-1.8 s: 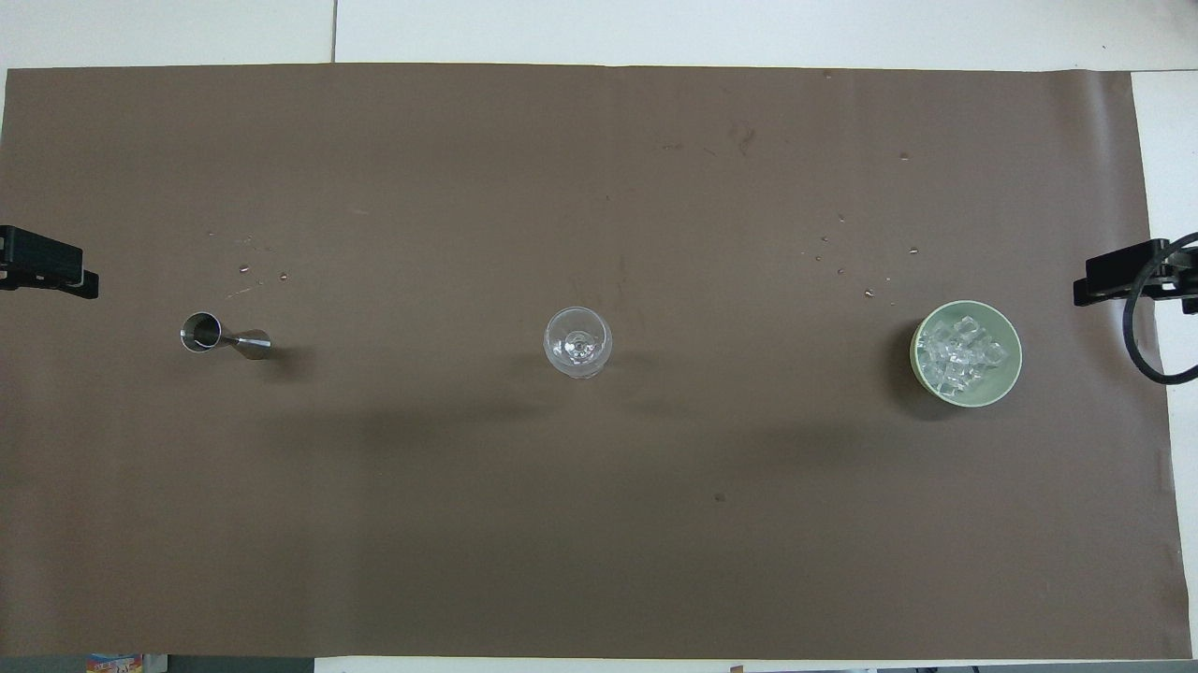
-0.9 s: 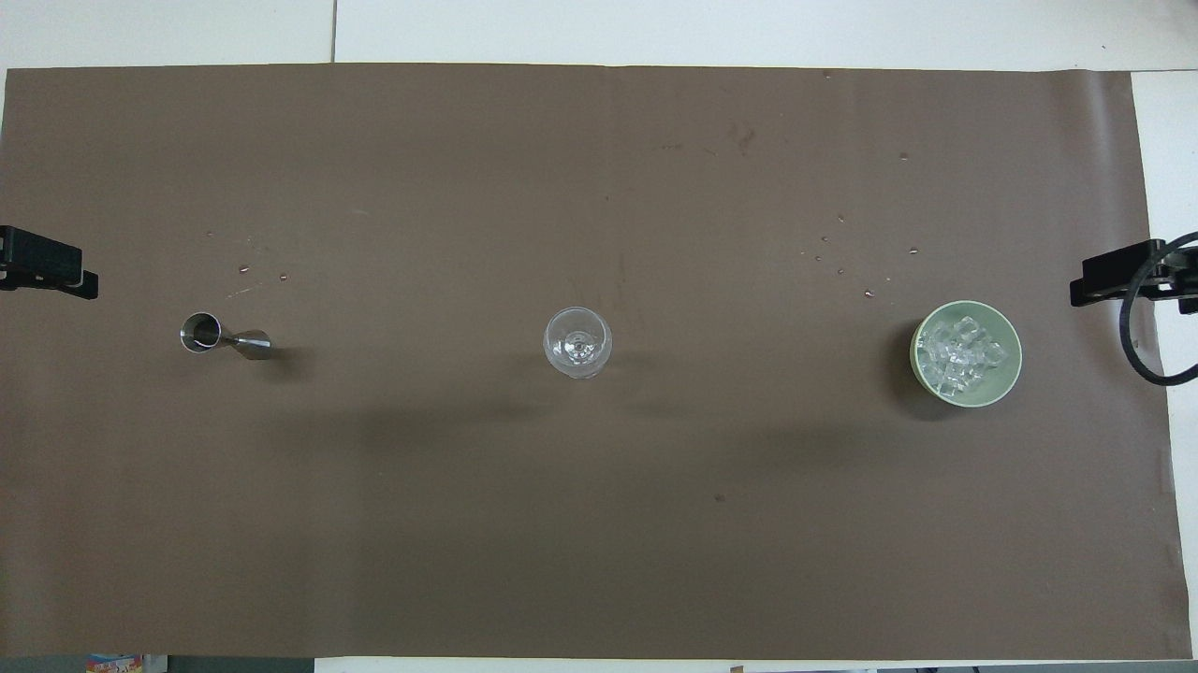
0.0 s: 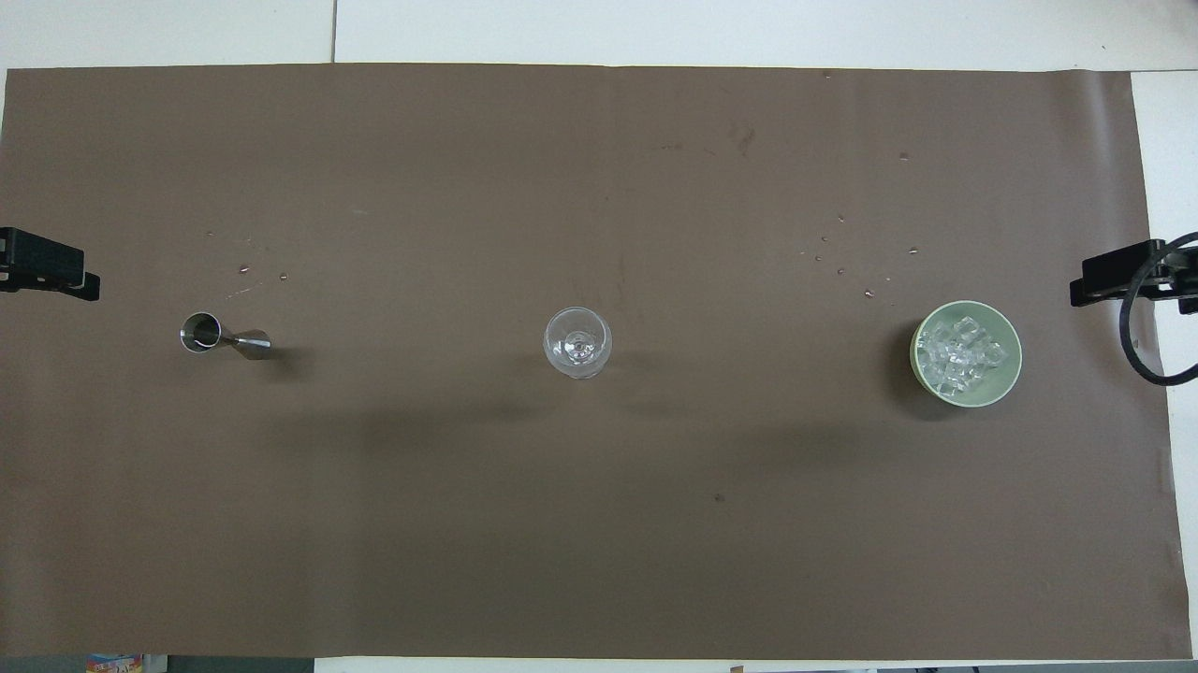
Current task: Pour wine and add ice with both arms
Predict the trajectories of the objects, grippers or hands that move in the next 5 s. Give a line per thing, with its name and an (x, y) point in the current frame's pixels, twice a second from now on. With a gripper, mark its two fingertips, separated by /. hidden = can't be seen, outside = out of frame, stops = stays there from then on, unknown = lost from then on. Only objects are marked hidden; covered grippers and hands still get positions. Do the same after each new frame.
robot's left gripper: (86, 289)/outside (102, 301)/(5, 314) (159, 279)/(75, 293) (167, 241)/(105, 294) (131, 232)/(111, 307) (146, 283)/(148, 353) (188, 304)/(199, 369) (192, 303)/(207, 369) (210, 313)/(227, 376) (219, 315)/(236, 379) (221, 310)/(240, 370)

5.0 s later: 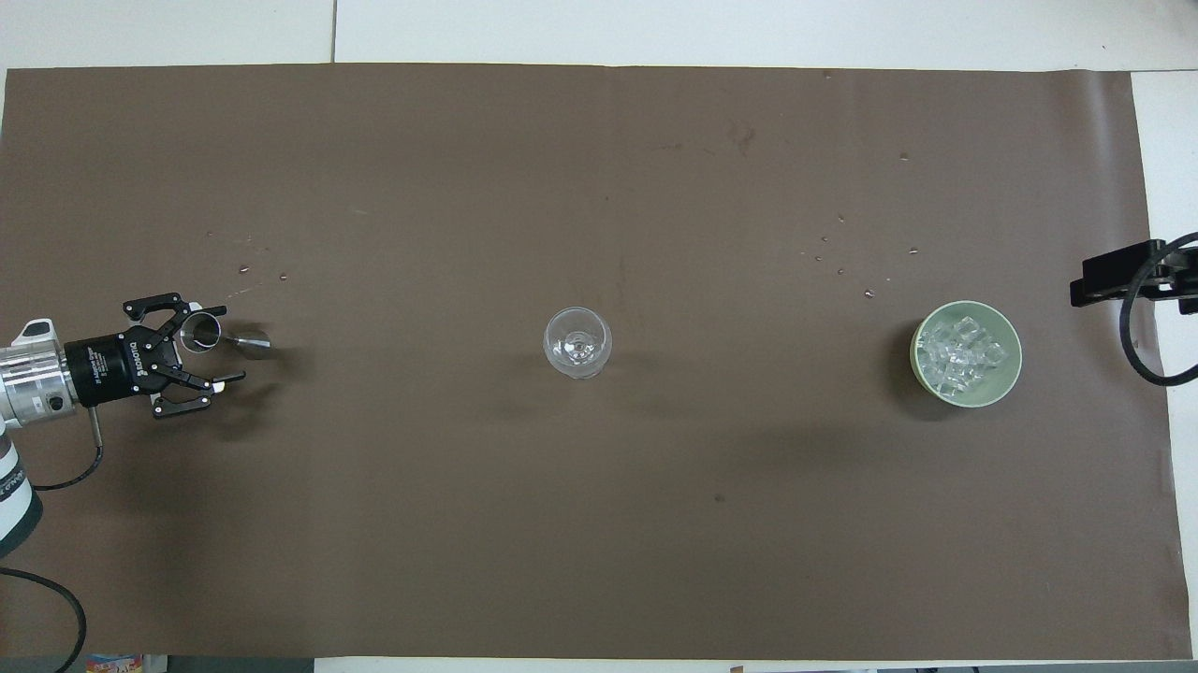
steel jigger: (221, 338) (224, 340) (207, 332) (251, 313) (357, 301) (460, 295) (504, 314) (522, 317) (531, 321) (534, 327) (540, 328)
robot's left gripper: (221, 311)/(240, 369) (238, 329)/(243, 346) (221, 324)/(226, 340) (258, 302)/(262, 320) (378, 291)/(382, 310) (459, 289)/(464, 308) (500, 311)/(503, 331) (504, 307)/(506, 327) (514, 307)/(514, 326) (503, 303)/(501, 322) (514, 303)/(510, 321)

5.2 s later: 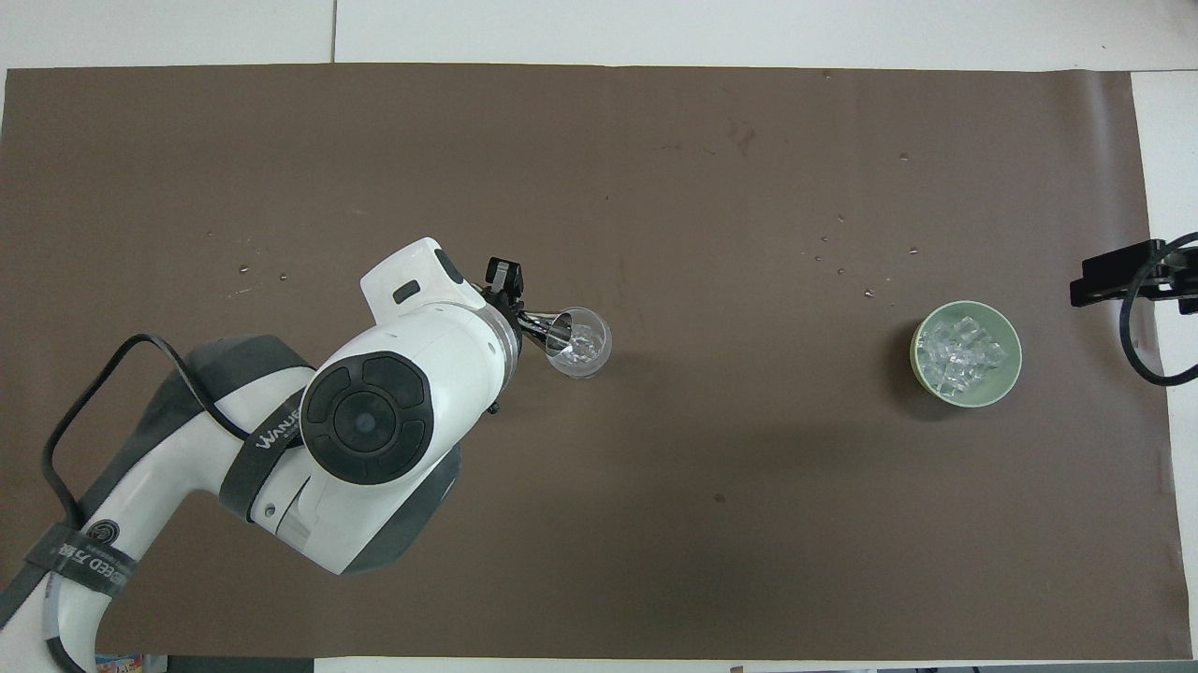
steel jigger: (543, 329) (545, 327) (545, 324) (548, 325) (548, 326) (513, 308) (403, 263) (257, 246) (197, 259) (193, 266) (189, 276)
robot's left gripper: (513, 302)/(509, 321) (510, 299)/(506, 318) (504, 295)/(498, 314) (508, 295)/(501, 314) (510, 297)/(505, 316) (488, 294)/(487, 314) (376, 243)/(377, 263) (236, 245)/(241, 263) (198, 251)/(205, 266) (185, 250)/(195, 263) (193, 267)/(204, 278)
robot's right gripper: (1185, 299)/(1081, 293) (1185, 299)/(1081, 293) (1185, 299)/(1081, 293) (1185, 299)/(1081, 293) (1185, 299)/(1081, 293) (1185, 300)/(1081, 293) (1173, 288)/(1072, 291) (1097, 284)/(1017, 314) (1029, 296)/(967, 337) (1011, 313)/(961, 359) (996, 324)/(955, 363)

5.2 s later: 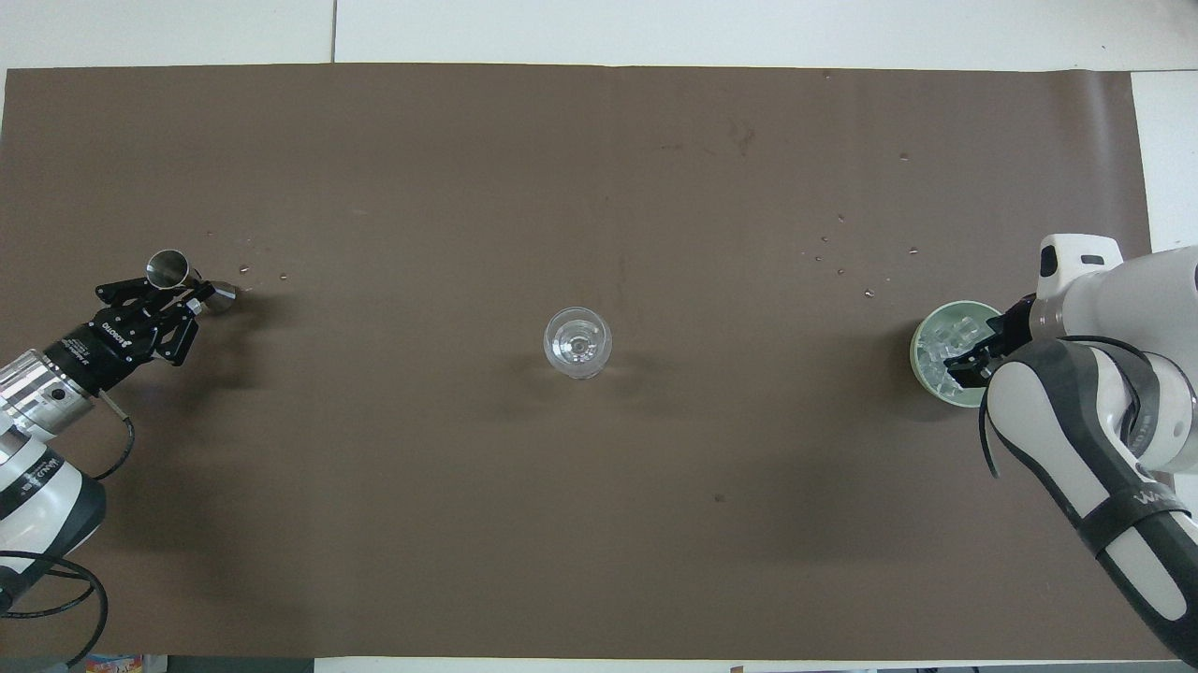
robot's left gripper: (193, 273)/(205, 283) (181, 270)/(214, 299) (172, 298)/(208, 354) (106, 300)/(111, 373) (55, 234)/(30, 311) (83, 207)/(29, 278) (132, 245)/(42, 284) (138, 295)/(36, 314) (103, 317)/outside (93, 314)/outside (97, 310)/outside
robot's right gripper: (994, 326)/(954, 363) (987, 333)/(951, 368) (983, 337)/(952, 366) (982, 337)/(952, 367) (979, 342)/(951, 369) (978, 343)/(952, 367) (976, 345)/(953, 366) (975, 345)/(954, 365) (974, 344)/(954, 364) (964, 338)/(943, 356) (952, 338)/(931, 355)

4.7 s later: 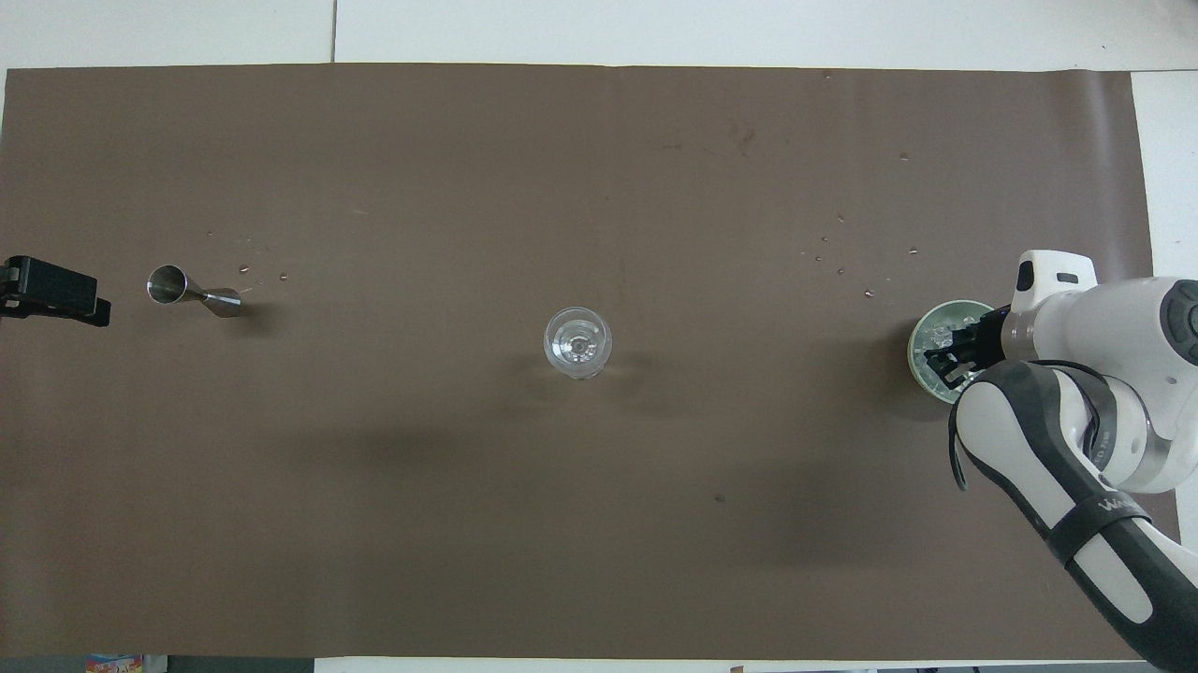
clear ice cube: (934, 357) (934, 357) (940, 359) (938, 360) (938, 361) (940, 359) (948, 353) (933, 335) (802, 332) (644, 342) hidden
robot's right gripper: (955, 338)/(933, 356) (954, 338)/(932, 355) (965, 344)/(943, 360) (960, 348)/(941, 362) (956, 353)/(944, 362) (956, 353)/(944, 362) (966, 340)/(954, 349) (956, 322)/(941, 329) (808, 309)/(789, 310) (656, 322)/(635, 321) (586, 300)/(566, 300)

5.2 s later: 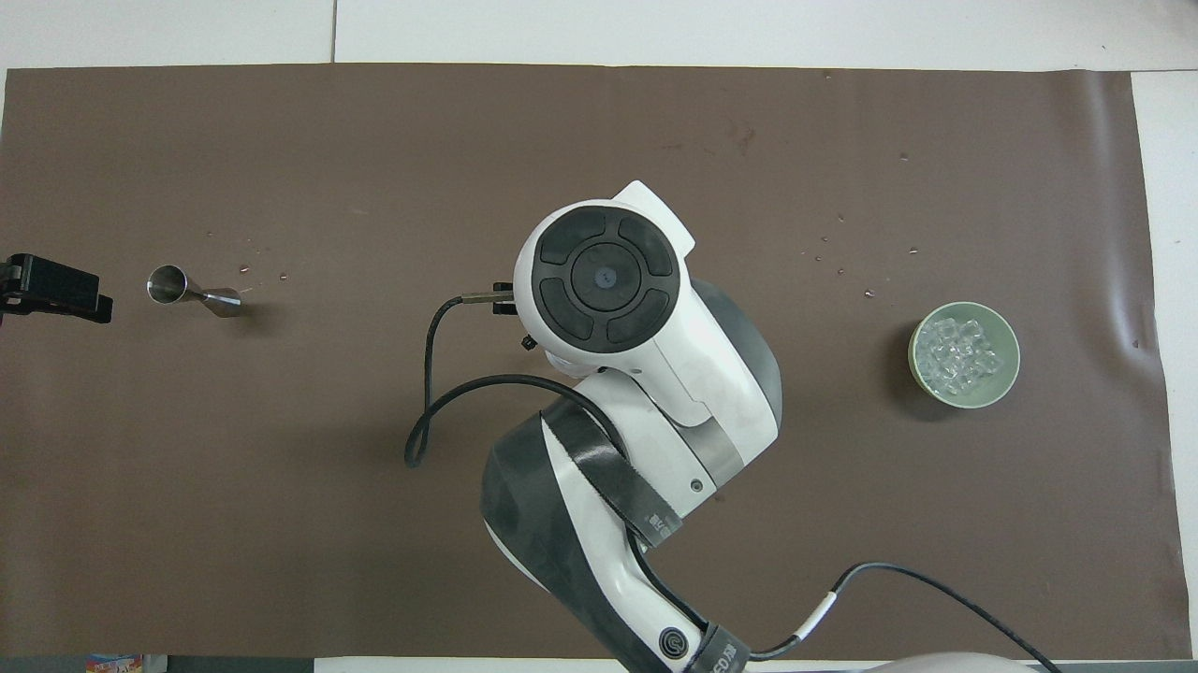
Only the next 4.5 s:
robot's right gripper: (577, 304)/(556, 304) (584, 313)/(564, 312) (588, 318)/(568, 318) (601, 318)/(555, 317) (625, 296)/(577, 293) (795, 242)/(727, 239) (1017, 221)/(917, 218) outside/(1118, 229) outside/(1113, 277) outside/(1101, 292)

